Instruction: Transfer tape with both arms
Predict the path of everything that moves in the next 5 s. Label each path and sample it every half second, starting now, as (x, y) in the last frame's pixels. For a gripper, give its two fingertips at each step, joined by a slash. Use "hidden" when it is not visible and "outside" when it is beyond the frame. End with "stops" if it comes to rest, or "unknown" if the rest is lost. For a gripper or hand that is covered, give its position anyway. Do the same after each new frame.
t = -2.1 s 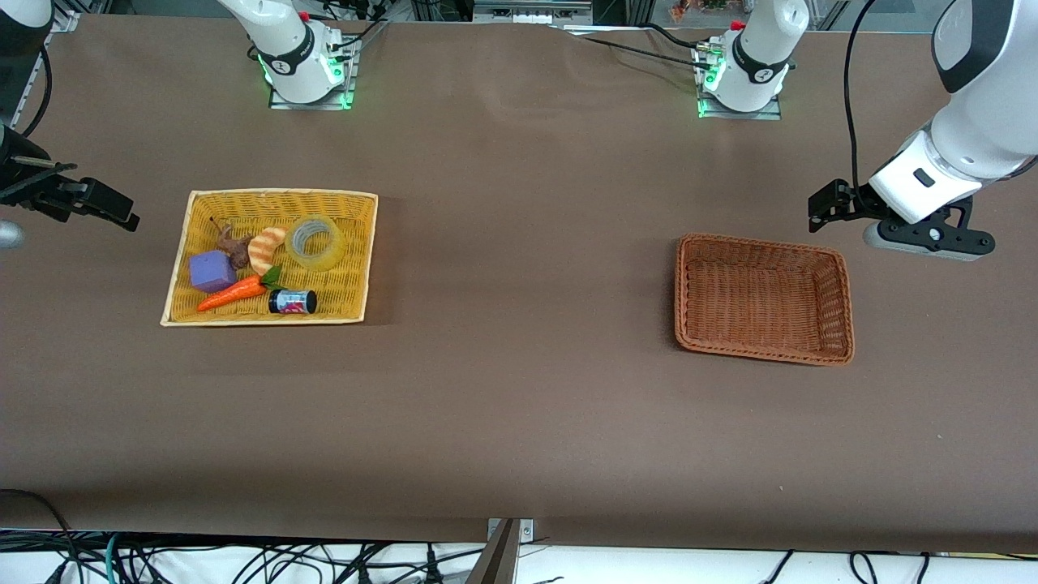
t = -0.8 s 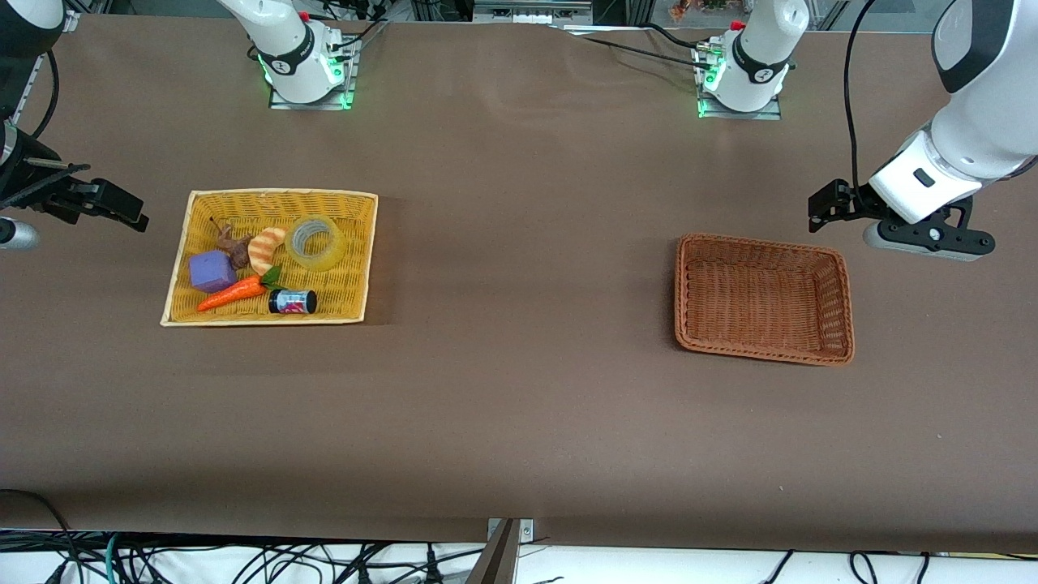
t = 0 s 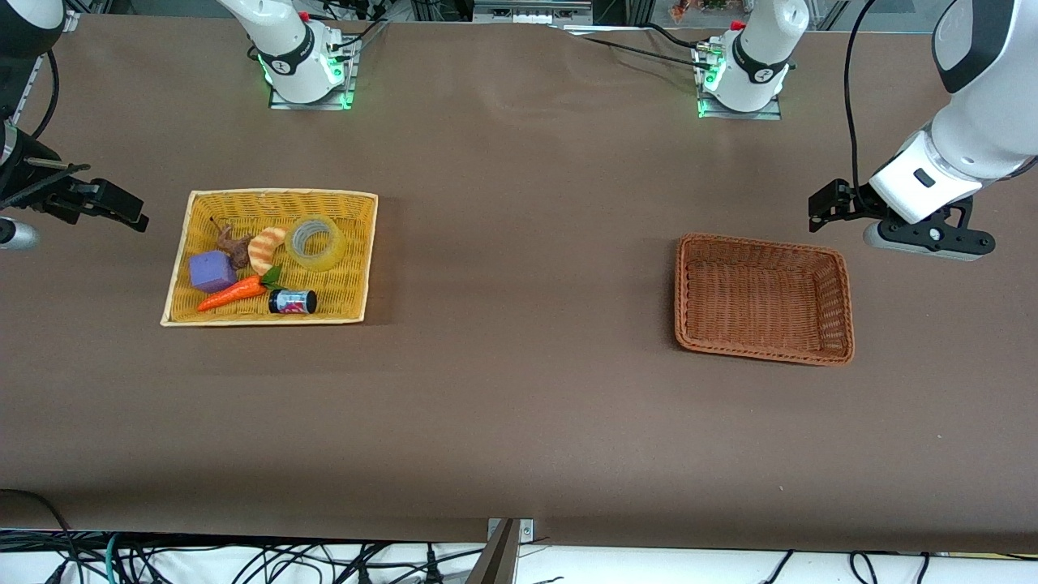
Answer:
yellow tape roll: (316, 242) (316, 242) (316, 242) (316, 242) (316, 242) (316, 242) (316, 242) (317, 243) (315, 244) (397, 244) (487, 249)
robot's right gripper: (79, 219)/(142, 226) (81, 220)/(144, 227) (169, 259)/(225, 260) (265, 268)/(310, 269) (278, 254)/(321, 257) (303, 246)/(344, 251) (308, 242)/(348, 246) (322, 245)/(347, 247) (329, 249)/(339, 250) (390, 247)/(400, 250) (511, 249)/(520, 253)

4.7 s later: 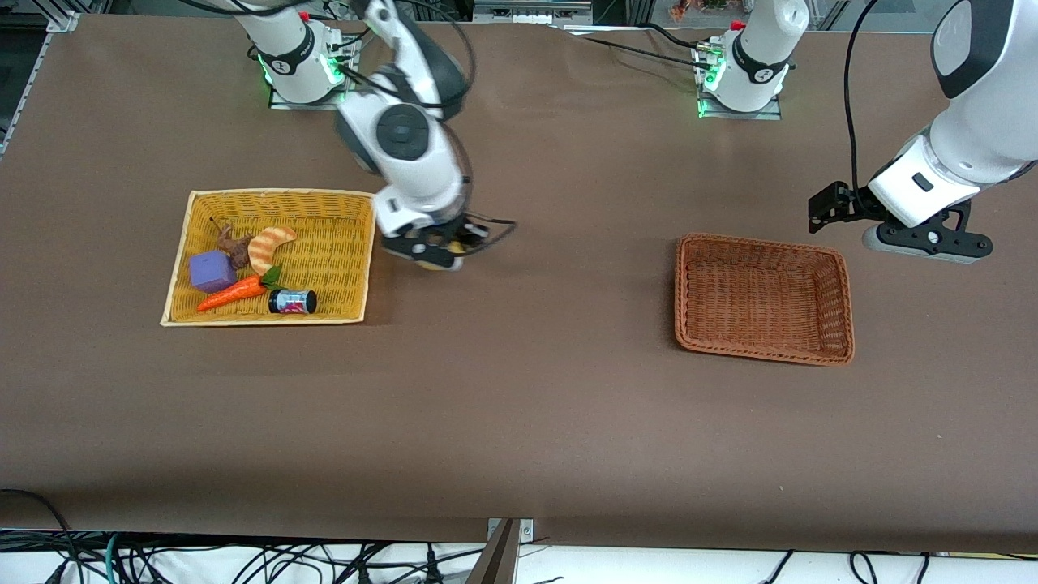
yellow tape roll: (446, 245) (512, 251) (515, 251) (517, 250) (517, 250) (517, 250) (517, 250) (517, 250) (517, 250) (517, 246) (628, 258)
robot's left gripper: (813, 227)/(872, 236) (813, 227)/(872, 236) (812, 227)/(871, 236) (811, 227)/(870, 236) (746, 228)/(802, 235) (608, 240)/(657, 242) (533, 228)/(576, 227) (520, 231)/(560, 230) (522, 238)/(549, 237) (530, 244)/(540, 244) (630, 261)/(641, 262)
robot's right gripper: (453, 244)/(463, 247) (525, 250)/(534, 254) (534, 254)/(542, 257) (525, 255)/(554, 266) (337, 259)/(395, 264) (124, 255)/(190, 265) (68, 250)/(128, 263) (76, 203)/(140, 205) (63, 208)/(127, 208) (63, 207)/(126, 211) (67, 212)/(129, 217)

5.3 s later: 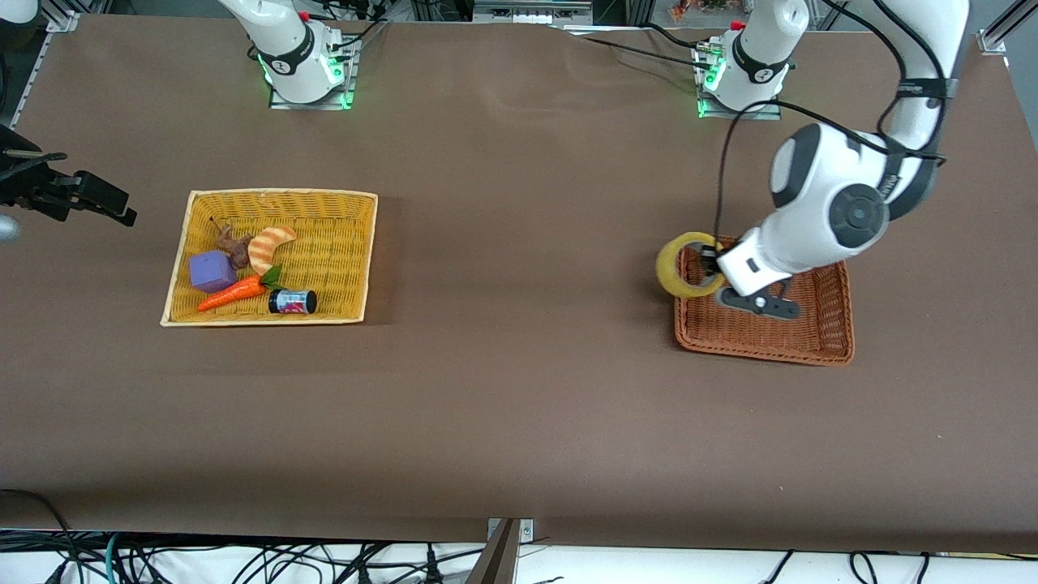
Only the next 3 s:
yellow tape roll: (689, 264) (735, 283) (741, 298) stops
robot's left gripper: (710, 270)/(721, 272) (756, 288)/(767, 291) (760, 304)/(770, 307) (754, 304)/(781, 313) (785, 262)/(835, 279) (826, 210)/(886, 227) (832, 186)/(895, 200)

